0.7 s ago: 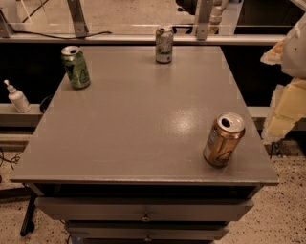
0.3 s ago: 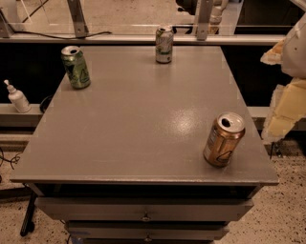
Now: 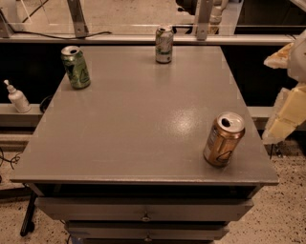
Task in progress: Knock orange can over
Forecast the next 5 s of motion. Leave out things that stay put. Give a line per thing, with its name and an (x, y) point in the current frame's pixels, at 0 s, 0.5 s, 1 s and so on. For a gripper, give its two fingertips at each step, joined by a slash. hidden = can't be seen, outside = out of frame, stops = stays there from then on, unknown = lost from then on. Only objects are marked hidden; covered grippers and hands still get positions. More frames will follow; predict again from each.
orange can: (224, 140) (224, 140) (224, 140) (224, 140) (224, 140) (217, 134) (210, 128) (210, 110) (211, 91) (208, 81) (197, 85)
robot gripper: (265, 62)/(267, 141) (274, 72)/(272, 141) (267, 81)/(265, 146) (251, 90)/(251, 154) (236, 99)/(238, 162) (220, 103)/(218, 151) (205, 108)/(198, 140) (201, 96)/(199, 123) (197, 84)/(200, 106) (192, 78)/(198, 97) (182, 85)/(188, 102)

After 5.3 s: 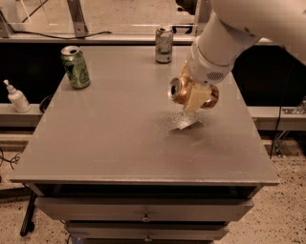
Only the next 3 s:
orange can: (193, 93) (193, 102) (192, 107) (191, 108) (192, 112) stops
robot gripper: (180, 94)/(187, 111) (182, 102)/(188, 119) (182, 107)/(187, 123) (180, 99)/(188, 127) (178, 77)/(195, 137) (196, 72)/(210, 132) (221, 70)/(231, 128)

